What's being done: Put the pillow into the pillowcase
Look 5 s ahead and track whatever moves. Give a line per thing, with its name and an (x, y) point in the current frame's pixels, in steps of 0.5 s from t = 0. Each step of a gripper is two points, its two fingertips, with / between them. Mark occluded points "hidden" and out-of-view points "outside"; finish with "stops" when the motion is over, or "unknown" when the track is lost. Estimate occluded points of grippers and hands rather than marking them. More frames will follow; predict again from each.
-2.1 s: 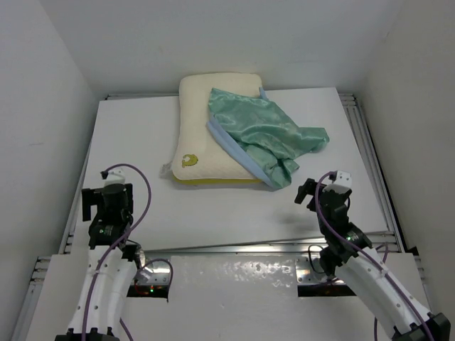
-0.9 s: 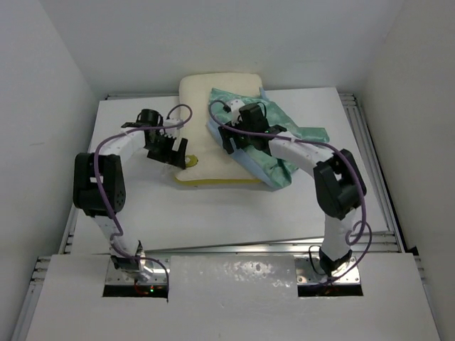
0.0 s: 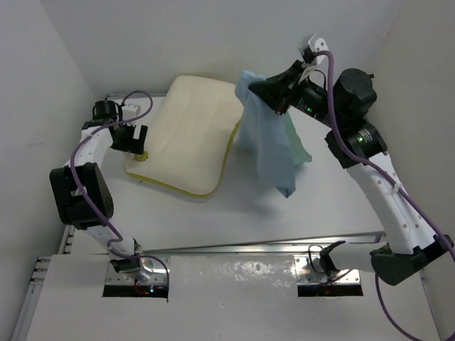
blue pillowcase with green lining: (270, 134) (249, 167) (250, 179) (251, 172) (253, 160) (255, 148) (263, 149) (273, 157) (275, 164) (281, 160) (283, 160)
robot's left gripper: (121, 146)/(145, 152) (150, 125)/(172, 140) (199, 148)/(214, 166) (224, 142)/(236, 152) (226, 134)/(227, 135) (177, 77)/(178, 77) (172, 87)/(173, 88) (190, 110)/(191, 111) (194, 127)/(195, 127) (191, 133)/(192, 133) (190, 134)/(191, 134)
robot's right gripper: (252, 83)/(253, 82) (255, 86)/(257, 86) (280, 149)/(302, 153) (262, 179)/(280, 185) (307, 172)/(308, 172) (357, 137)/(357, 137) (365, 126)/(365, 127) (328, 38)/(357, 45) (257, 145)/(274, 136) (236, 169)/(249, 161) (245, 160)/(245, 160)

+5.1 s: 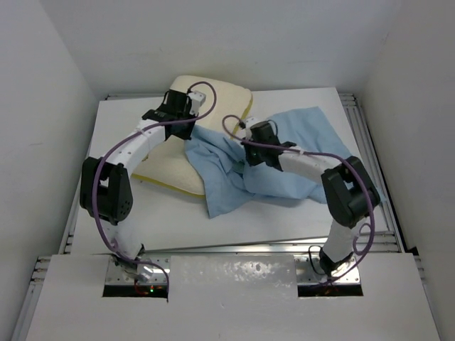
cream pillow with yellow edge: (190, 136) (190, 136) (190, 135) (181, 137) (157, 143) (157, 130) (178, 148) (186, 155) (194, 167) (196, 162) (200, 161)
blue pillowcase with green lining: (283, 160) (278, 161) (276, 159) (278, 160) (280, 161) (288, 162) (299, 157) (301, 155) (304, 158) (304, 157) (308, 155)
robot's left gripper: (189, 134)/(190, 134) (169, 118)/(190, 126) (142, 142)/(164, 143) (164, 145)/(166, 146) (120, 120)/(123, 122) (140, 107)/(143, 110) (150, 111)/(152, 114) (159, 124)/(161, 127) (157, 137)/(159, 138) (168, 131)/(170, 133) (170, 134)/(172, 136)
robot's right gripper: (248, 157)/(248, 157) (266, 112)/(267, 112) (277, 109)/(277, 109) (280, 116)/(280, 116) (290, 113)/(290, 113) (284, 108)/(284, 108) (263, 78)/(263, 78) (262, 98)/(262, 97) (273, 112)/(273, 112) (255, 107)/(255, 107) (249, 93)/(249, 93)

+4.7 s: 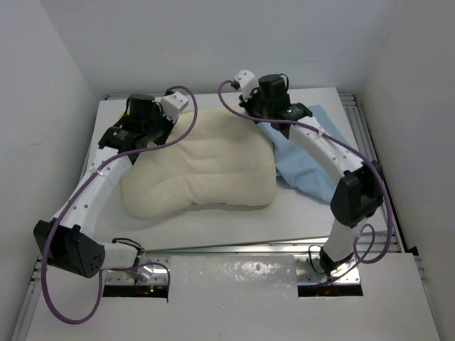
robot's left gripper: (169, 130)/(171, 132) (169, 137)/(170, 138) (172, 137)/(174, 138) (158, 131)/(171, 137) (199, 125)/(206, 134) (204, 158)/(210, 185) (211, 165)/(219, 188) (214, 166)/(219, 191) (216, 174)/(221, 196) (216, 176)/(217, 178) (211, 170)/(212, 172)
robot's right gripper: (249, 109)/(249, 109) (264, 90)/(264, 90) (247, 102)/(248, 102) (247, 115)/(268, 103) (288, 156)/(295, 156) (275, 163)/(287, 166) (271, 163)/(281, 169) (277, 159)/(286, 169) (276, 161)/(281, 168) (289, 159)/(290, 159) (295, 178)/(298, 178)

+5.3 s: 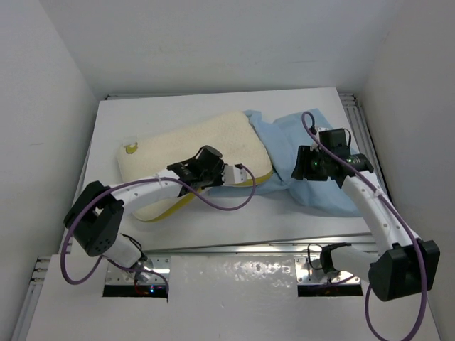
cream pillow with yellow edge: (193, 165) (192, 167) (193, 165) (199, 155) (201, 157) (199, 165) (196, 172) stops
blue pillowcase with green lining: (311, 164) (311, 165) (311, 165) (311, 166) (313, 169) (314, 173) (313, 178) stops
robot's left gripper: (213, 173)/(214, 175) (212, 180)/(212, 182) (213, 178)/(213, 180) (216, 167)/(216, 169) (214, 163)/(214, 165) (222, 181)/(221, 183) (232, 155)/(233, 183) (239, 115)/(253, 132) (229, 127)/(244, 140) (232, 123)/(247, 137) (228, 118)/(244, 129)
robot's right gripper: (293, 175)/(305, 176) (259, 140)/(271, 139) (257, 138)/(257, 138) (257, 145)/(257, 145) (268, 155)/(268, 155) (259, 131)/(259, 131) (269, 154)/(288, 156) (270, 98)/(288, 102) (265, 132)/(282, 135) (272, 131)/(290, 133) (273, 124)/(292, 127)

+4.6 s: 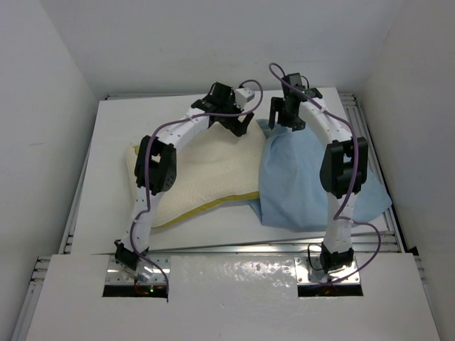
cream pillow with yellow edge: (196, 172) (196, 172) (198, 177) (202, 181) (207, 183) (211, 183) (215, 181) (214, 175) stops
blue pillowcase with green lining: (313, 178) (313, 178) (315, 178) (317, 179) (319, 182) (320, 184) (322, 183) (322, 181) (324, 182) (325, 184) (325, 185)
robot's left gripper: (230, 118)/(246, 132) (229, 125)/(243, 136) (238, 140)/(239, 142) (252, 145)/(253, 146) (256, 145)/(257, 147) (257, 146)/(258, 147) (261, 141)/(263, 142) (254, 131)/(256, 132) (262, 137)/(264, 139) (260, 132)/(271, 143) (241, 130)/(251, 145)
robot's right gripper: (274, 128)/(293, 130) (271, 127)/(290, 130) (276, 135)/(277, 135) (270, 102)/(270, 102) (263, 107)/(263, 107) (274, 118)/(274, 118) (267, 120)/(268, 121) (260, 127)/(280, 133) (274, 166)/(292, 169) (282, 146)/(293, 148) (284, 139)/(293, 141)

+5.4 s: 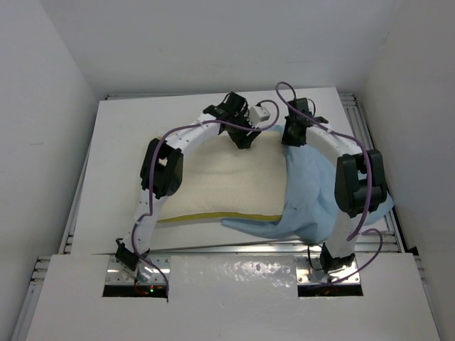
blue pillowcase with green lining: (325, 186) (324, 184) (322, 183) (322, 183) (322, 181) (323, 178) stops
robot's left gripper: (242, 136)/(249, 146) (249, 147)/(250, 148) (258, 146)/(258, 147) (266, 139)/(267, 140) (265, 135)/(266, 136) (264, 138)/(265, 139) (265, 139)/(266, 139) (263, 137)/(264, 138) stops
robot's right gripper: (286, 143)/(290, 143) (284, 128)/(284, 128) (275, 127)/(275, 127) (277, 126)/(277, 126) (262, 136)/(275, 140) (295, 147)/(298, 148) (282, 194)/(290, 196) (265, 196)/(265, 196) (255, 202)/(272, 207) (281, 192)/(303, 205) (277, 197)/(288, 205)

